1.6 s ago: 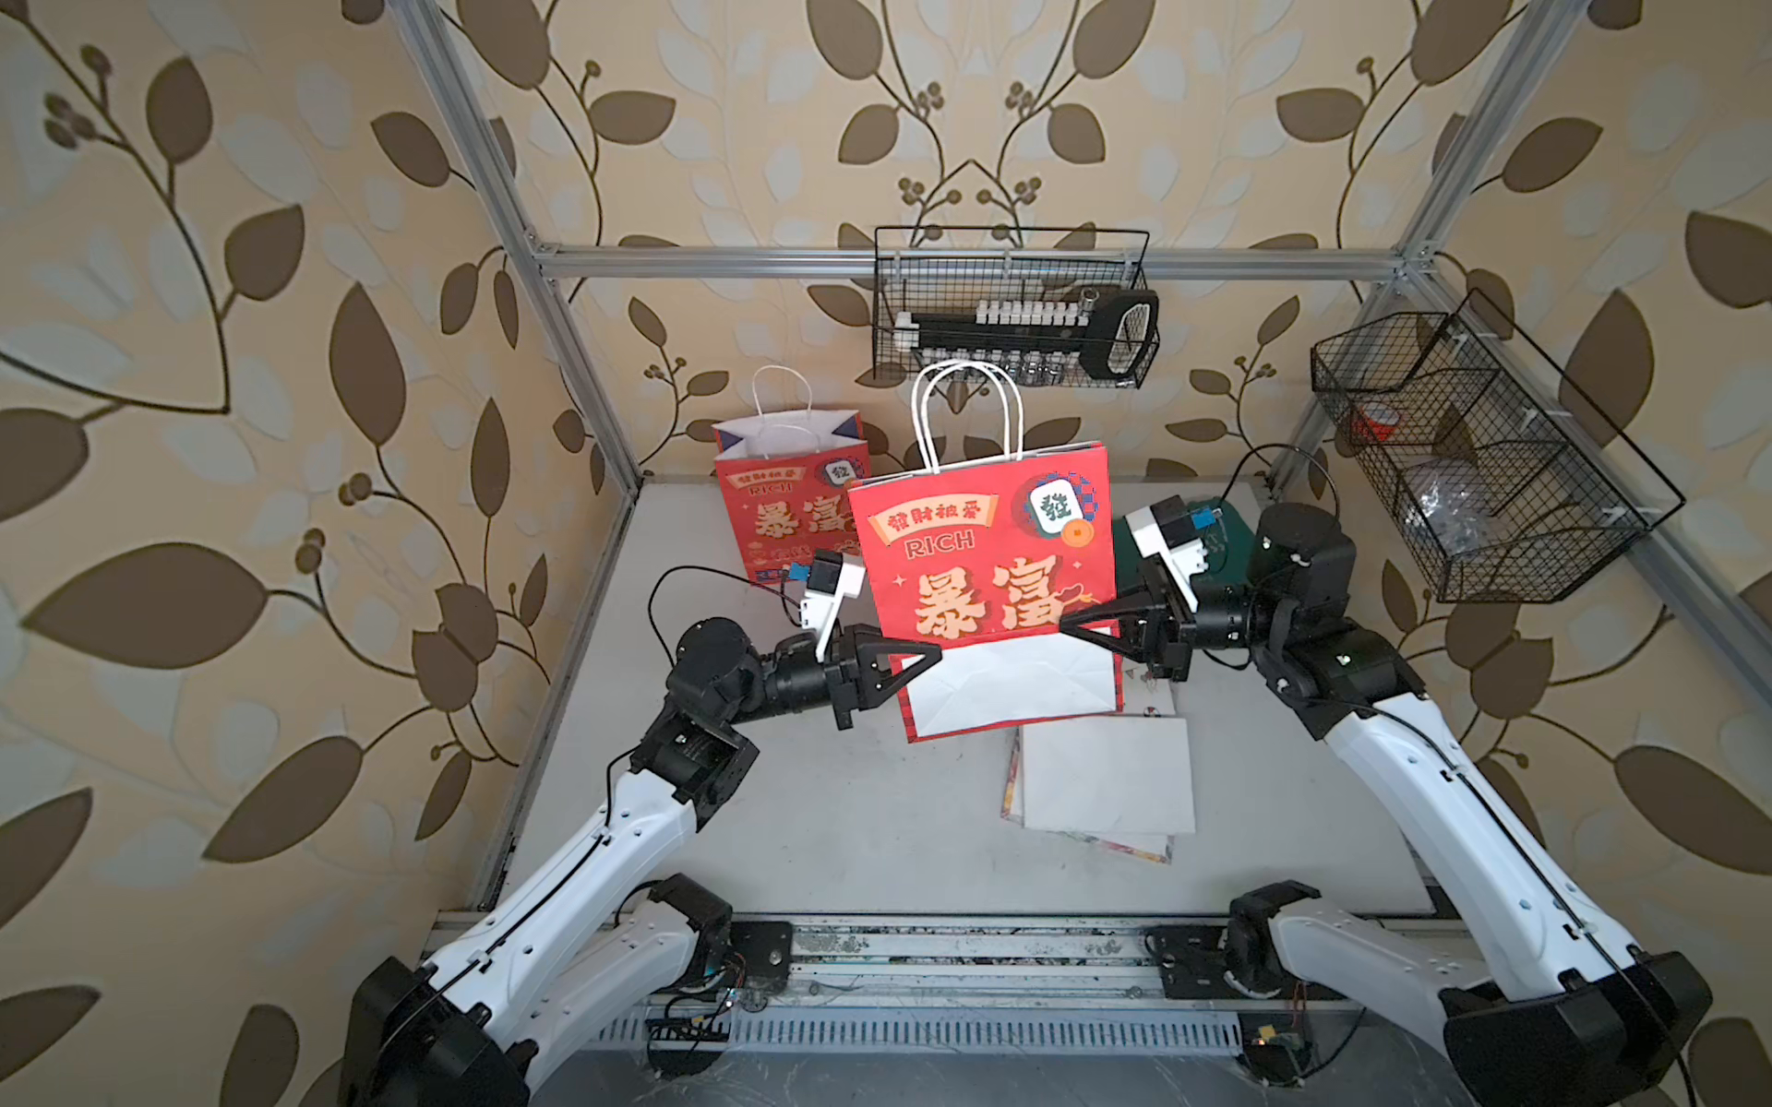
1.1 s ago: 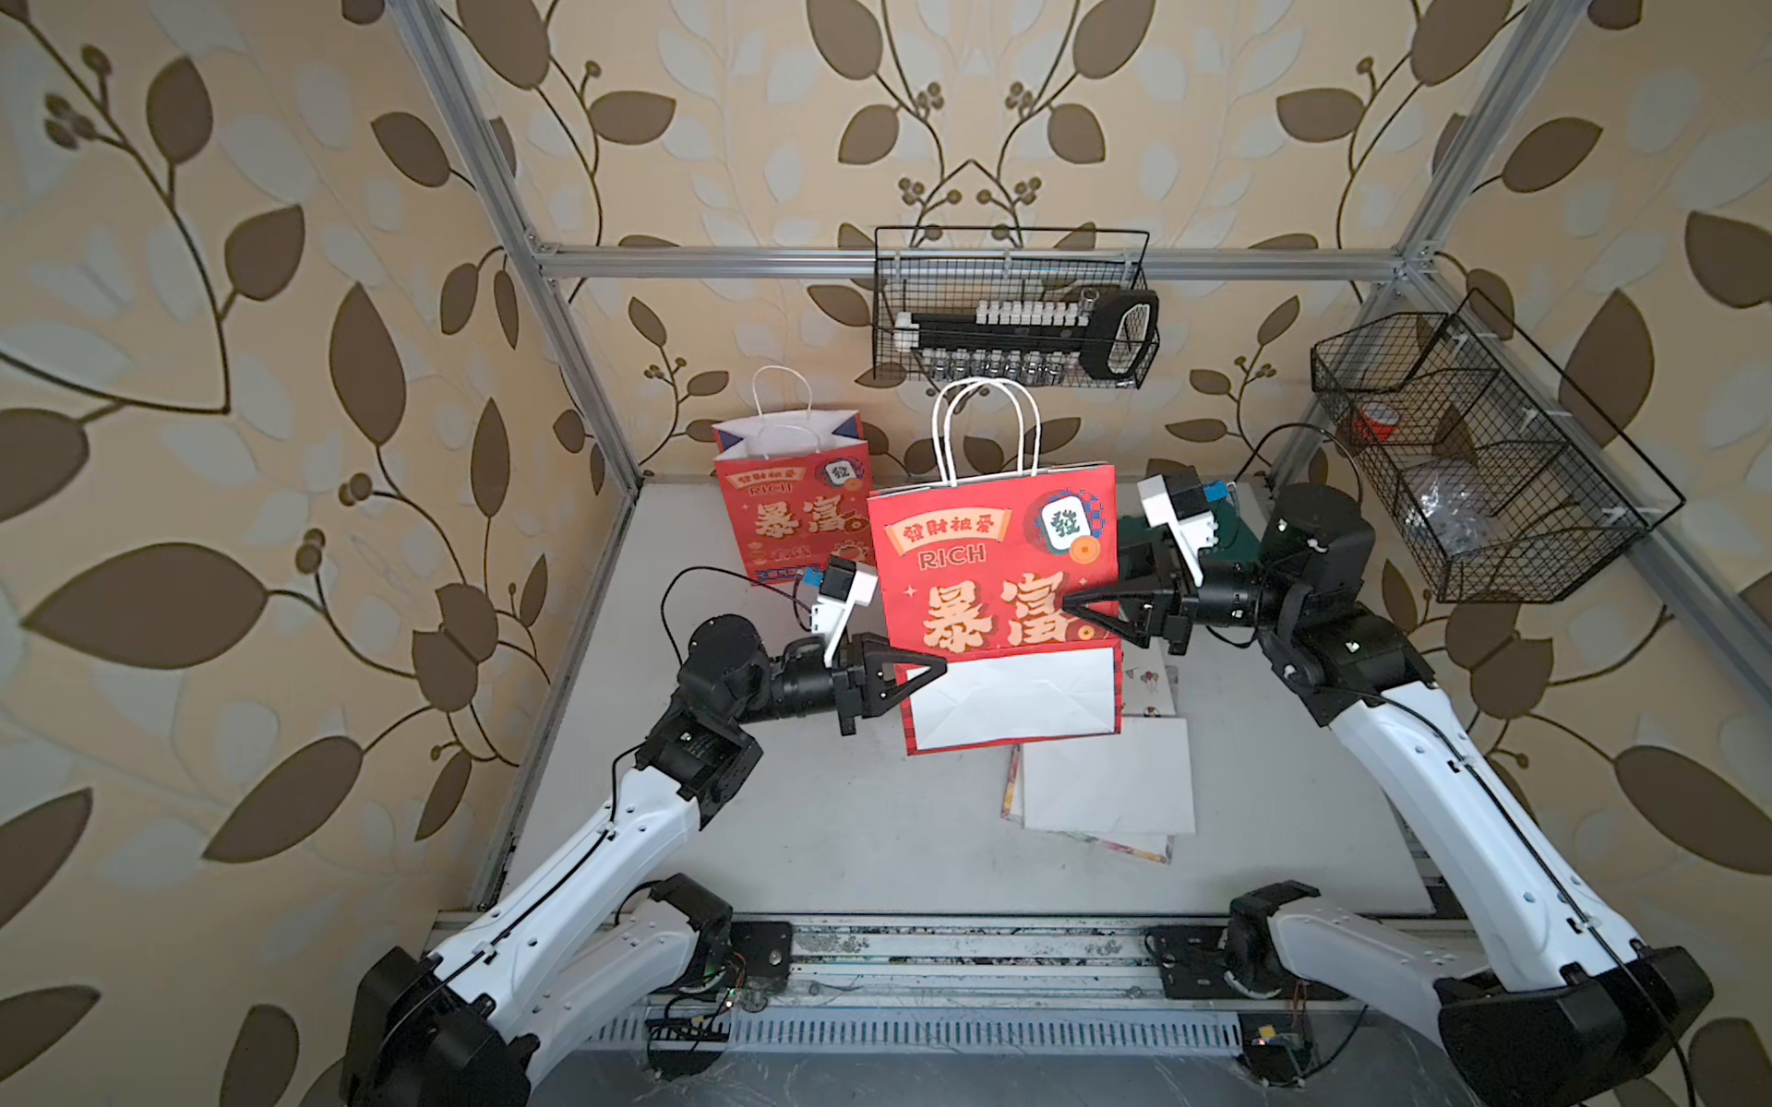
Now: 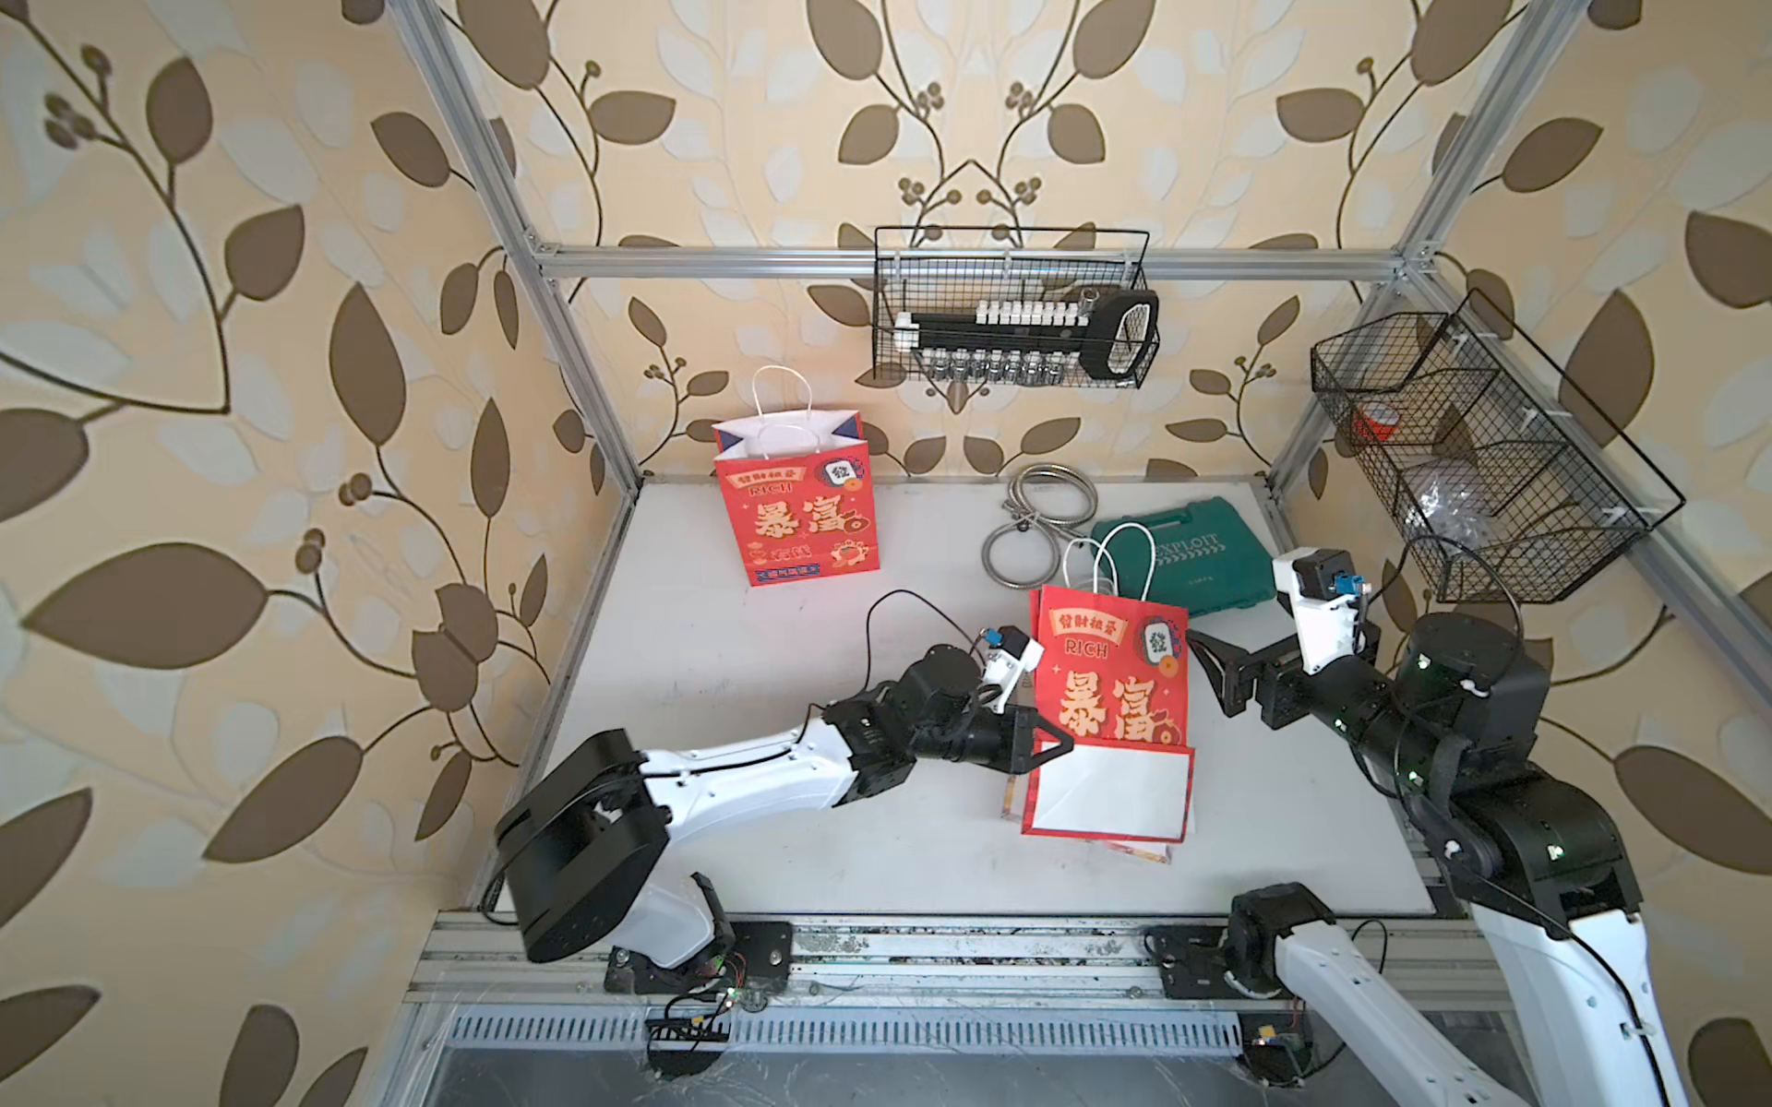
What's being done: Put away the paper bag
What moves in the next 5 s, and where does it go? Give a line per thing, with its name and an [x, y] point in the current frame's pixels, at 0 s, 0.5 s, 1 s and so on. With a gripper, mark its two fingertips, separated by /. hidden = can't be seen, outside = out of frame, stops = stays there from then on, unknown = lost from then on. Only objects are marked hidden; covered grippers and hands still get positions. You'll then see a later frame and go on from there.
red paper bag with white handles: [800, 498] [800, 498] [800, 498] [800, 498] [800, 498] [800, 498] [803, 502] [815, 526] [863, 652] [890, 726] [889, 726]
robot's left gripper: [1068, 740]/[1069, 740] [1077, 746]/[1084, 746] [1011, 731]/[1068, 735] [868, 599]/[940, 597] [733, 463]/[809, 488] [743, 423]/[791, 466] [788, 437]/[791, 439] [805, 473]/[805, 474] [849, 590]/[849, 591] [872, 646]/[873, 648] [875, 651]/[875, 653]
robot's right gripper: [1193, 634]/[1276, 597] [1183, 640]/[1261, 601] [1169, 648]/[1242, 614] [1065, 648]/[1113, 617] [972, 634]/[1008, 592] [973, 639]/[1005, 591] [985, 637]/[1016, 590] [983, 644]/[1009, 588] [972, 664]/[984, 595] [989, 714]/[995, 642] [987, 726]/[989, 652]

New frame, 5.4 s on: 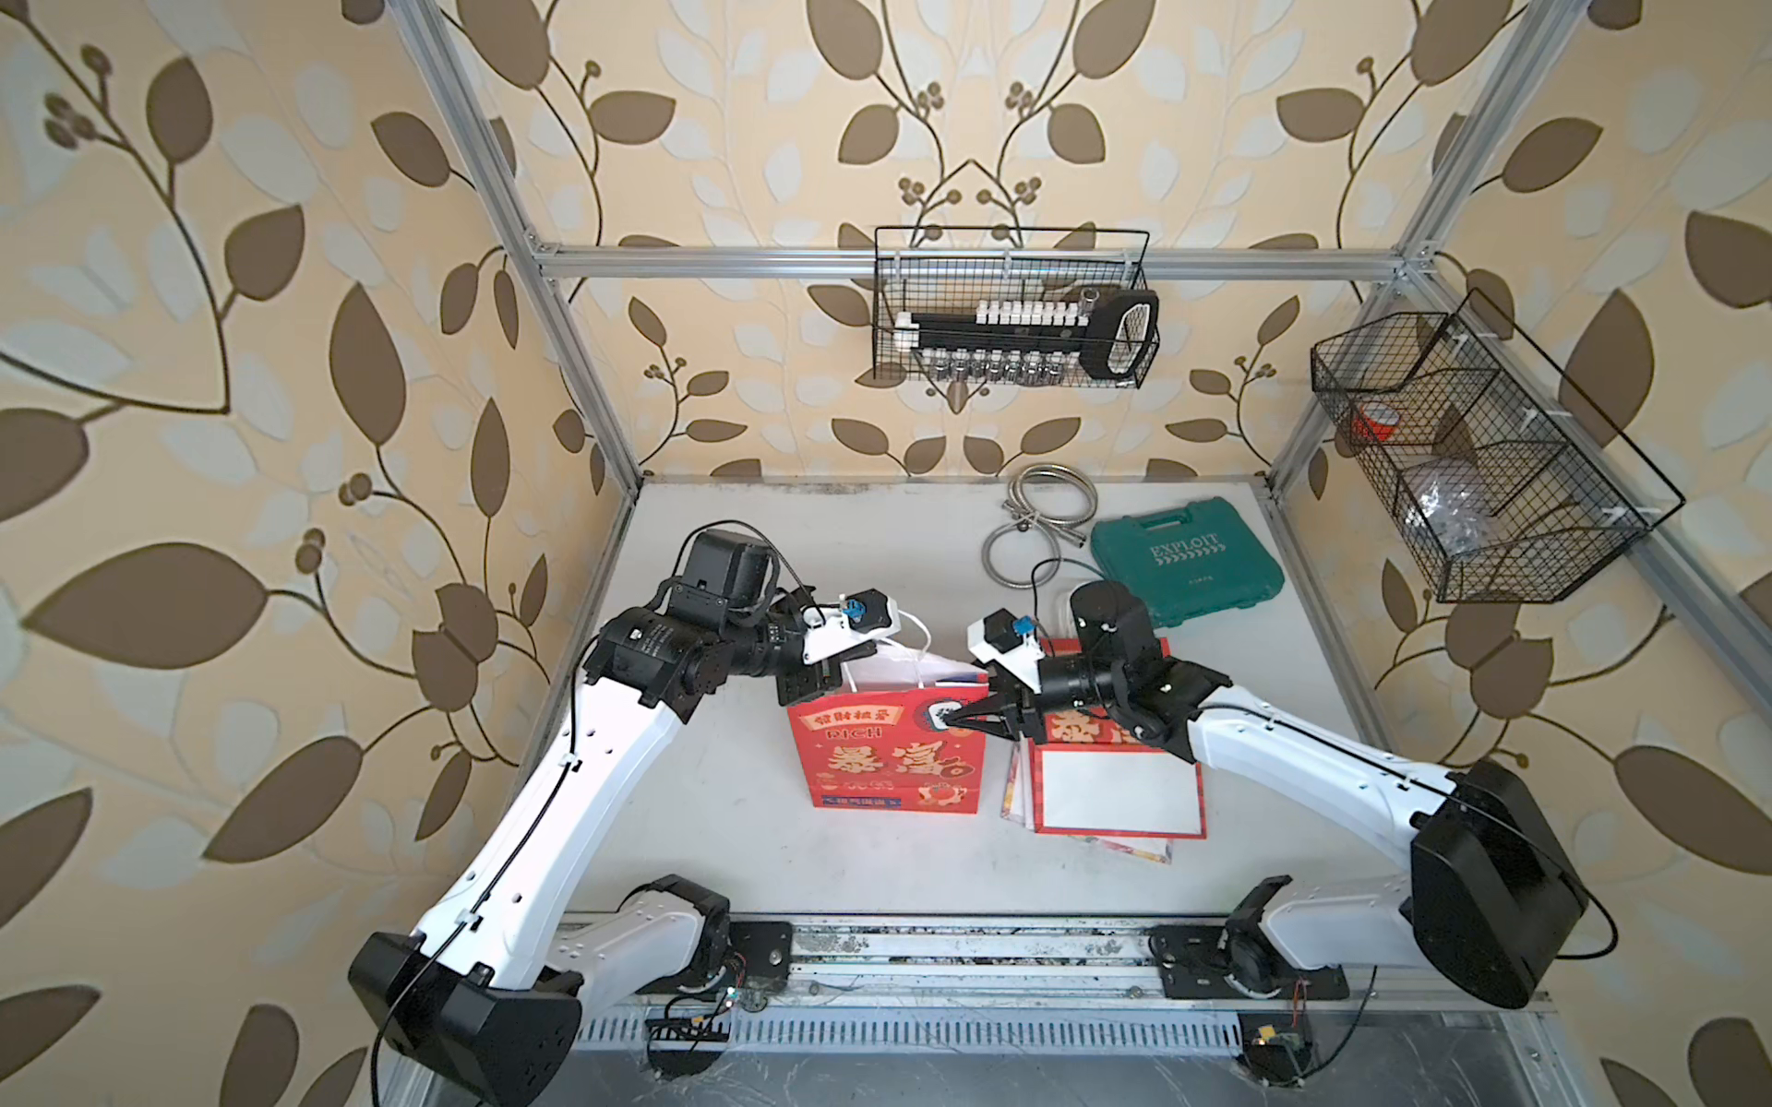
red paper bag with white handles: [889, 728] [894, 714] [920, 685] [951, 687] [963, 692] [967, 681] [981, 667] [985, 663] [991, 660] [1002, 646] [1017, 646]
robot's left gripper: [874, 651]/[874, 652] [849, 591]/[876, 651] [773, 625]/[834, 695] [864, 650]/[891, 702] [898, 657]/[899, 659] [906, 634]/[907, 635] [895, 640]/[911, 687] [902, 642]/[922, 702] [925, 667]/[925, 669] [931, 644]/[931, 645] [935, 635]/[935, 636]
robot's right gripper: [947, 716]/[947, 685] [938, 691]/[939, 688] [979, 643]/[979, 640] [1016, 646]/[1016, 643] [1026, 645]/[1025, 643] [1027, 643]/[1026, 640] [1042, 619]/[1041, 616] [1044, 612]/[1043, 609] [1043, 614]/[1042, 611] [1056, 651]/[1050, 626] [1075, 676]/[1069, 629]

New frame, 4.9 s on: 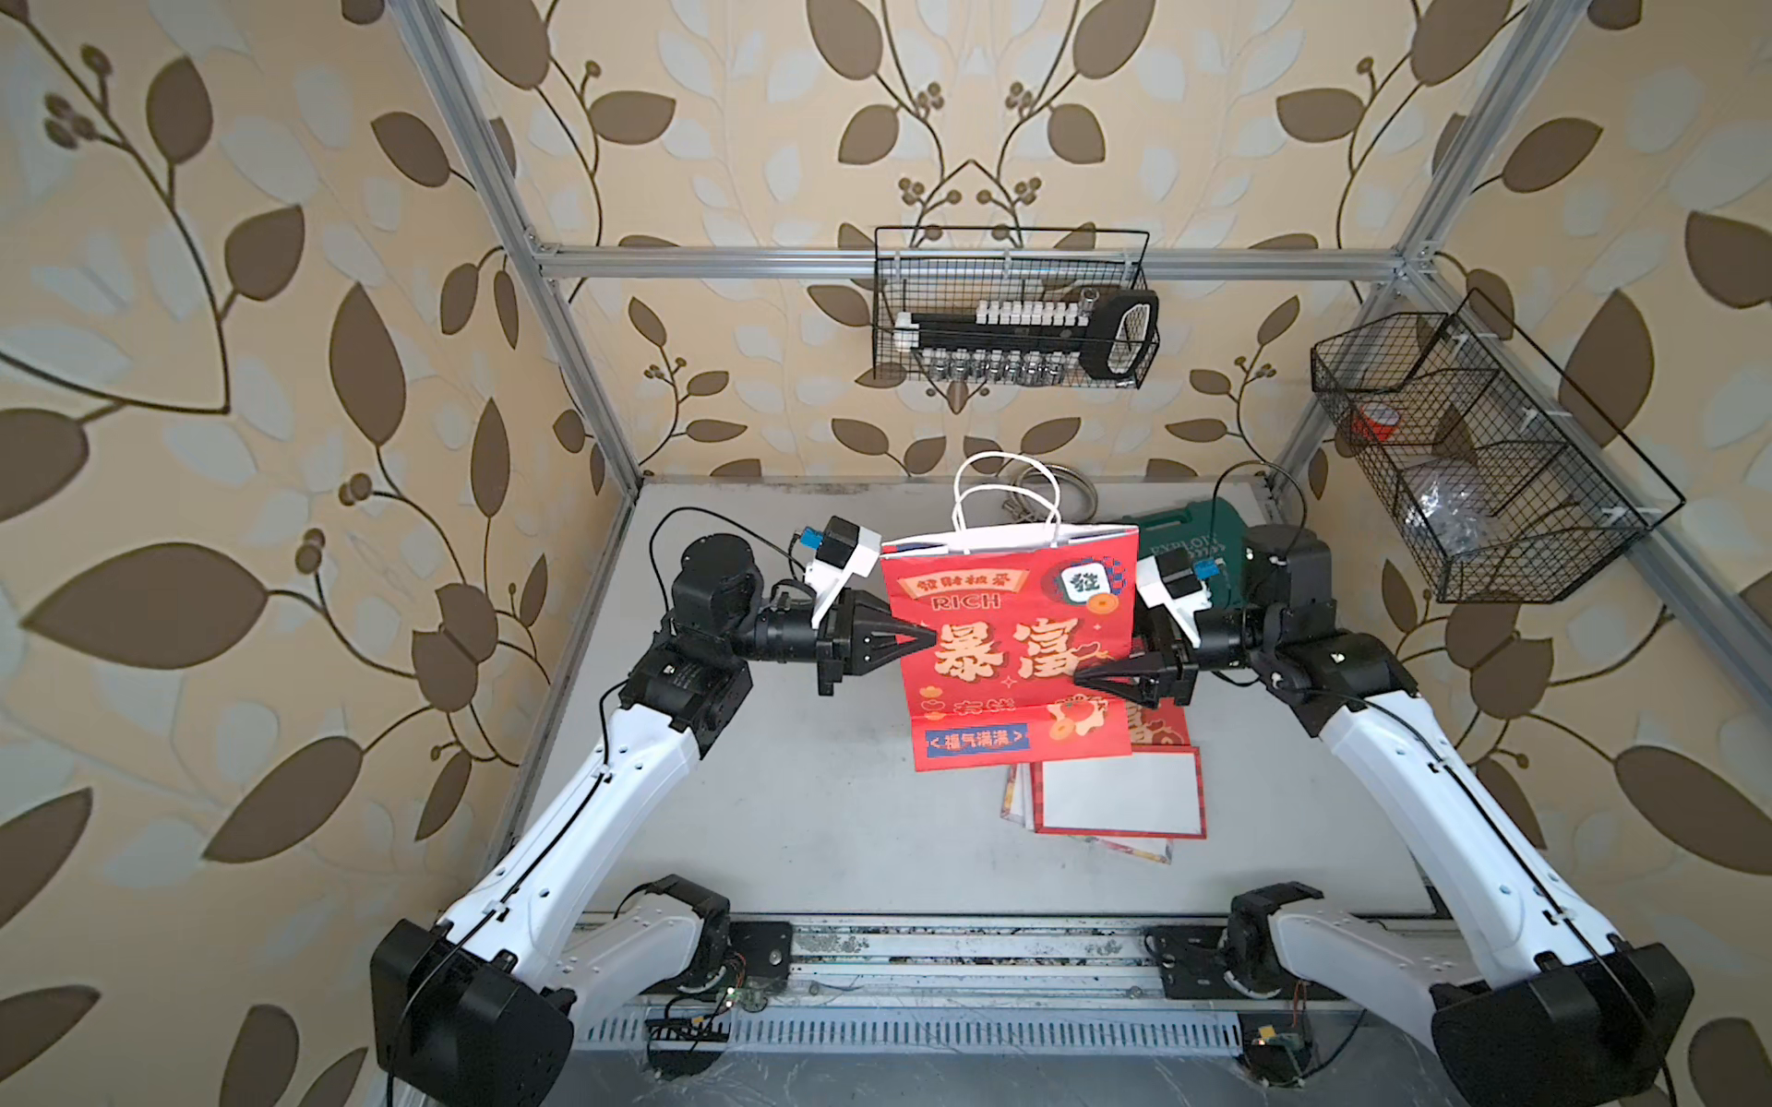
red paper bag with white handles: [1016, 648] [1020, 636] [999, 610] [988, 592] [994, 573] [994, 569] [994, 563] [994, 562] [992, 564] stops
robot's left gripper: [935, 635]/[935, 637] [935, 632]/[935, 634] [910, 608]/[910, 609] [909, 603]/[909, 604] [917, 605]/[917, 606] [895, 562]/[916, 612] [894, 631]/[922, 686] [941, 655]/[943, 663] [943, 637]/[944, 639] [941, 622]/[942, 624] [937, 599]/[938, 607]
robot's right gripper: [1074, 673]/[1067, 622] [1072, 667]/[1070, 649] [1109, 685]/[1127, 612] [1073, 705]/[1081, 631] [1056, 666]/[1047, 616] [1053, 638]/[1052, 635] stops

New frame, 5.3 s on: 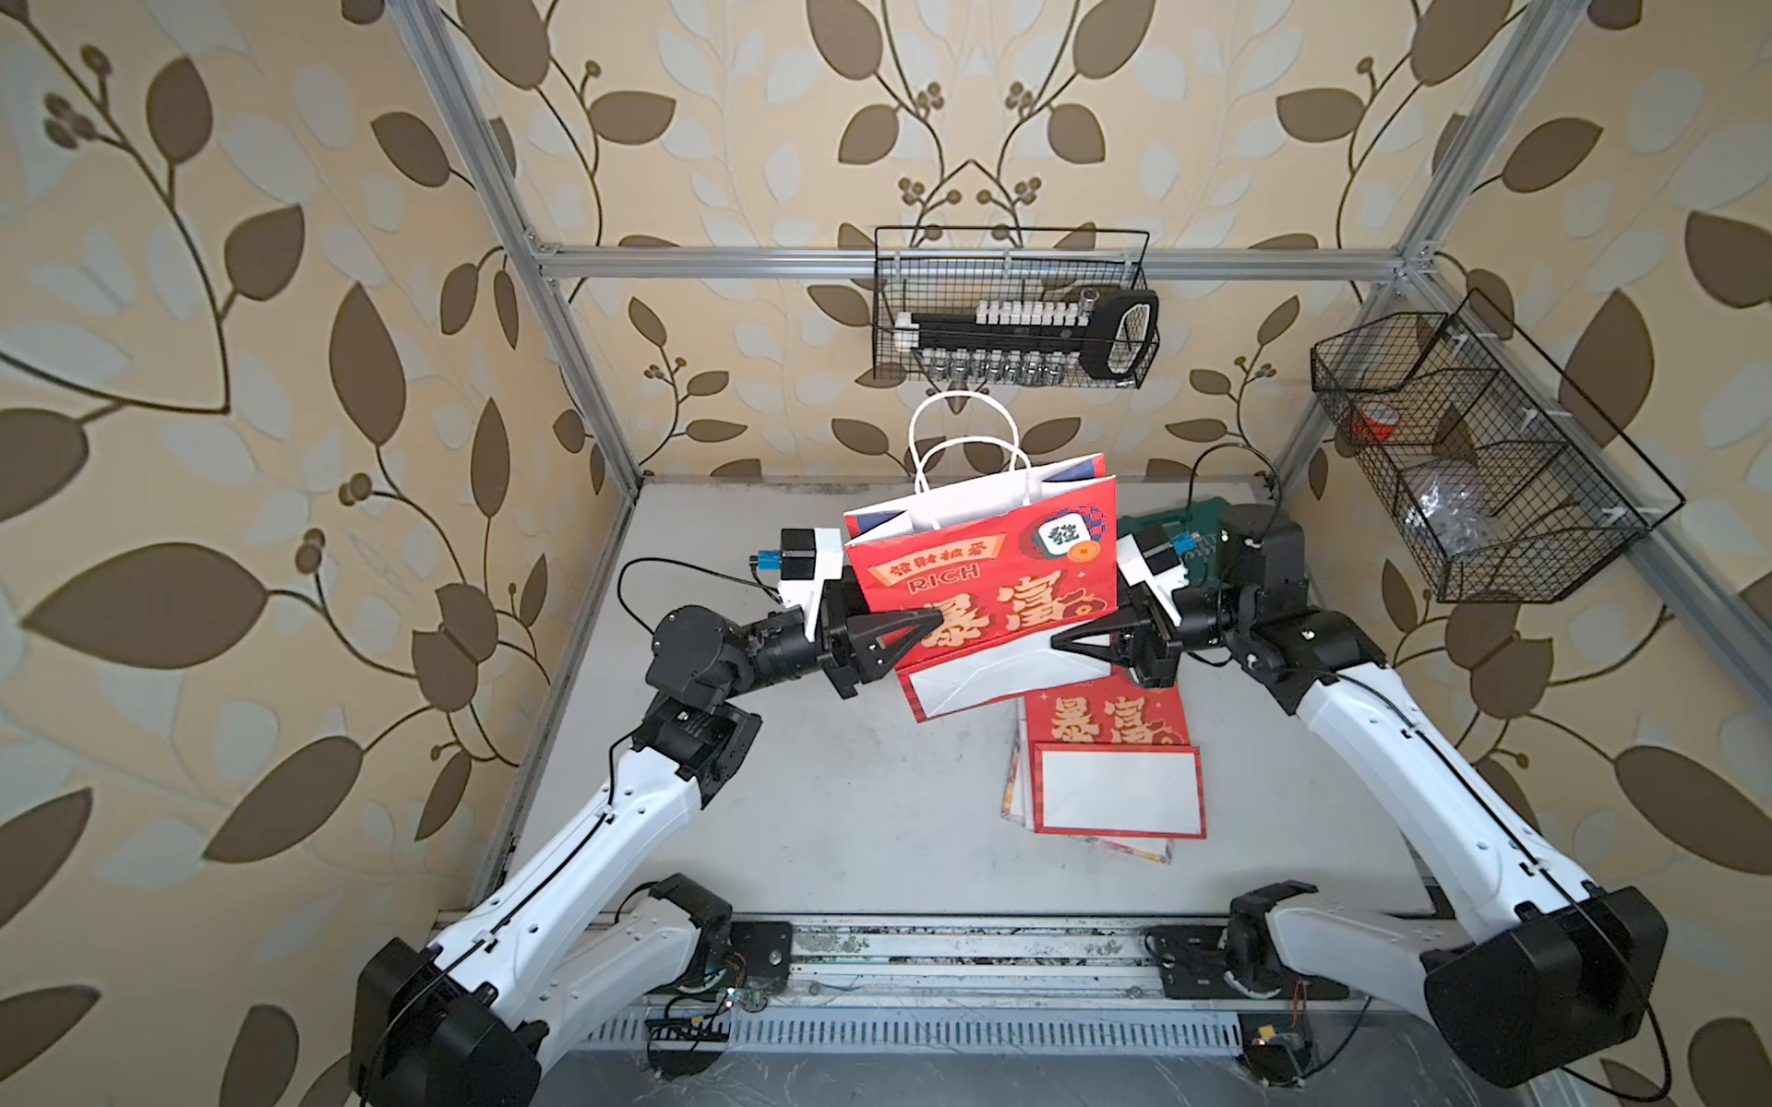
red paper bag with white handles: [994, 584] [997, 583] [999, 582] [1002, 581] [1007, 587] [1012, 593] [1015, 613] [1019, 637] [1026, 650] [1090, 684] [1116, 701]
robot's left gripper: [932, 582]/[940, 615] [923, 559]/[934, 598] [919, 558]/[922, 568] [910, 595]/[931, 663] [954, 657]/[958, 674] [953, 669]/[953, 670] [952, 687]/[952, 688] [953, 699]/[953, 700] [952, 709]/[952, 710] [998, 734]/[998, 734] [1096, 730]/[1096, 730]
robot's right gripper: [1053, 638]/[1052, 635] [1057, 644]/[1056, 641] [1059, 647]/[1059, 644] [1067, 646]/[1066, 643] [1068, 641]/[1067, 638] [1069, 635]/[1069, 632] [1078, 622]/[1077, 619] [1080, 596]/[1080, 590] [1094, 562]/[1100, 539] [1148, 533]/[1213, 496] [1185, 579]/[1261, 548]

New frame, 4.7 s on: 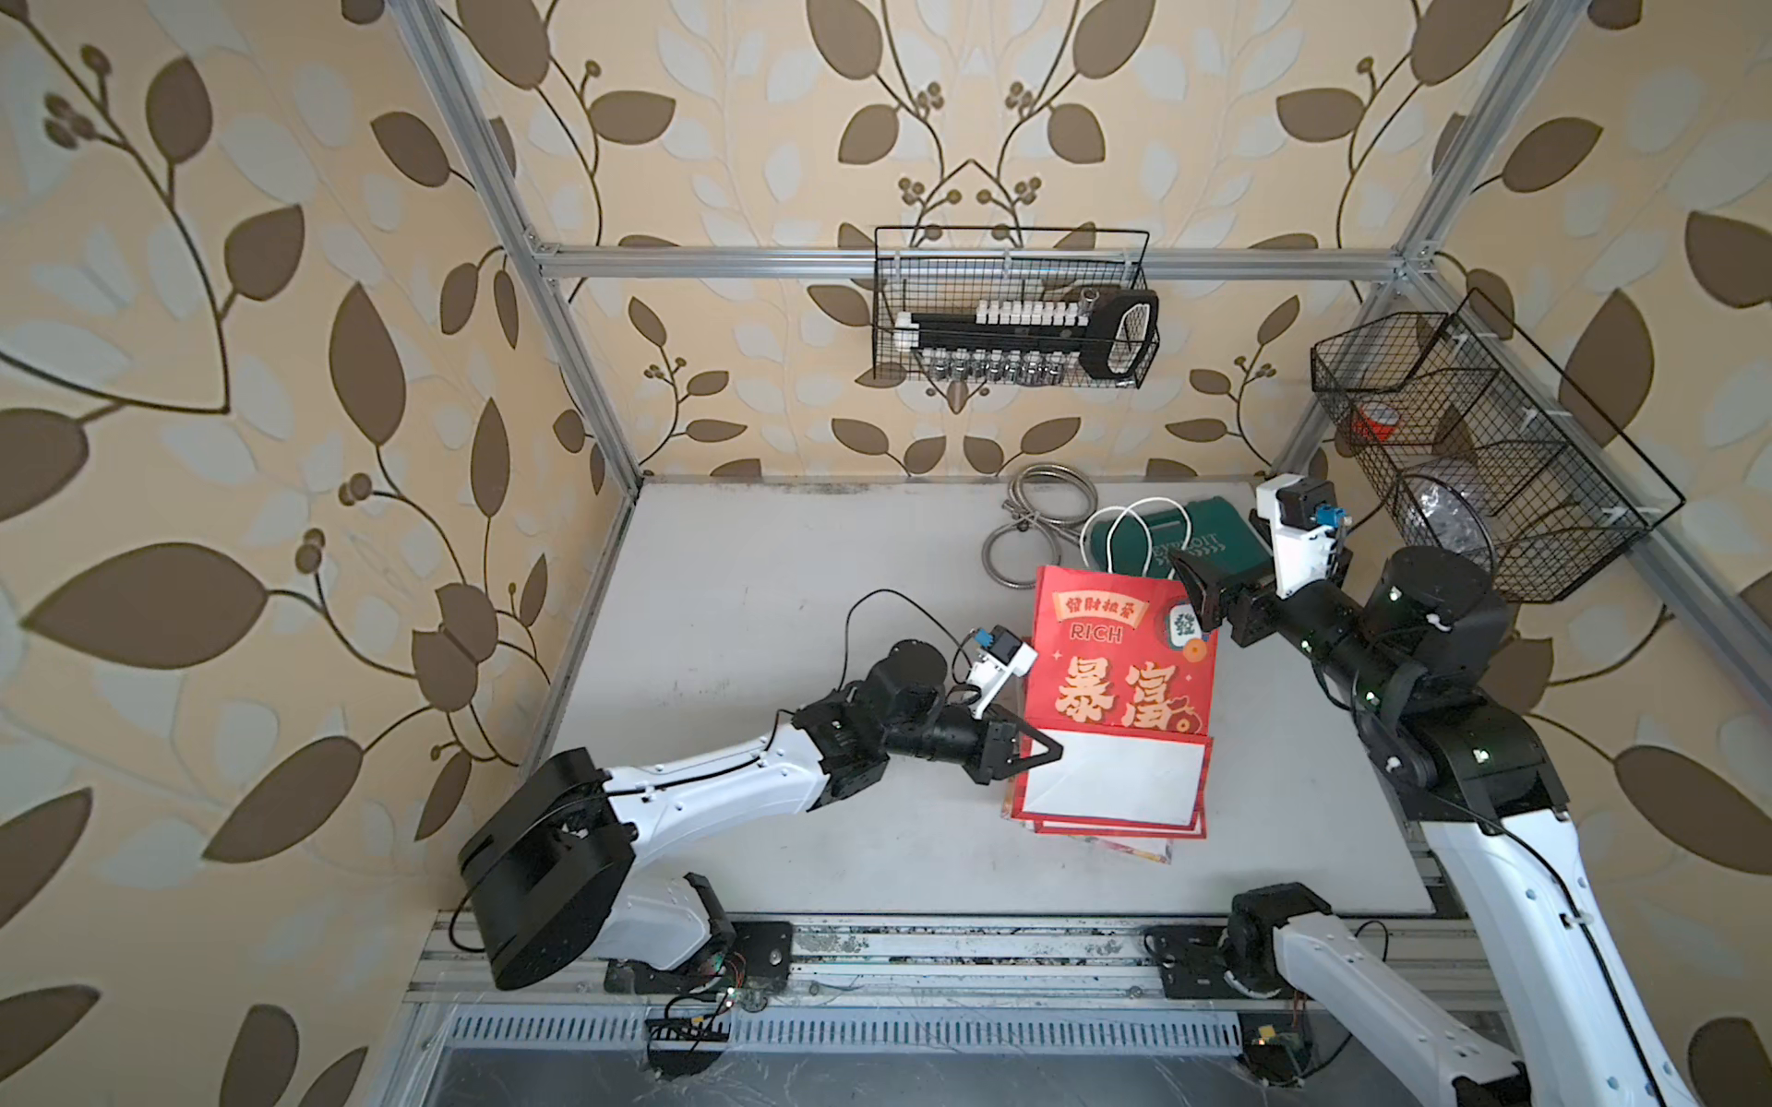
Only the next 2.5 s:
robot's left gripper: [1057, 745]/[1057, 746] [1078, 743]/[1089, 740] [970, 712]/[1034, 699] [745, 624]/[813, 618] [747, 619]/[812, 620] [722, 656]/[787, 656]
robot's right gripper: [1176, 551]/[1250, 518] [1177, 591]/[1252, 563] [1167, 645]/[1239, 644] [1161, 644]/[1227, 648] [1140, 638]/[1205, 636] [1140, 637]/[1205, 635]

